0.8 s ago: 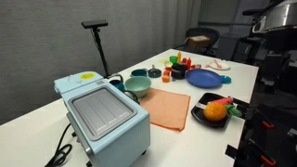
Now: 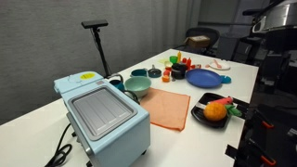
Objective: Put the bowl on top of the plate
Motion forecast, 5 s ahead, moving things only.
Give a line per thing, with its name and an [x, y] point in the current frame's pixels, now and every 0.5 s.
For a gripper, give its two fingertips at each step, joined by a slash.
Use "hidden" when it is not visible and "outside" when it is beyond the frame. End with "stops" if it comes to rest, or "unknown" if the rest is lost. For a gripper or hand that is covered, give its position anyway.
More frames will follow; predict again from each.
gripper: [275, 87]/[268, 93] [253, 82]/[243, 86] [220, 72]/[208, 75] [199, 70]/[187, 74] [197, 69]/[186, 73] [183, 68]/[170, 70] [167, 72]/[154, 73] [155, 81]/[141, 82] [154, 82]/[140, 83] [154, 87]/[142, 88] [149, 88]/[145, 89]

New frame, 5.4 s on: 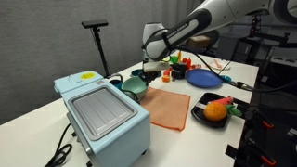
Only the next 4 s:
mint green bowl: [135, 88] [149, 79] [166, 76] [183, 72] [192, 66] [201, 65] [201, 71] [201, 74] [201, 75]
gripper: [148, 86]/[147, 86] [161, 76]/[160, 76] [177, 73]/[176, 73] [194, 69]/[194, 69] [204, 65]/[203, 65] [213, 66]/[212, 66] [214, 72]/[213, 72] [216, 68]/[209, 66] [206, 54]/[192, 52]

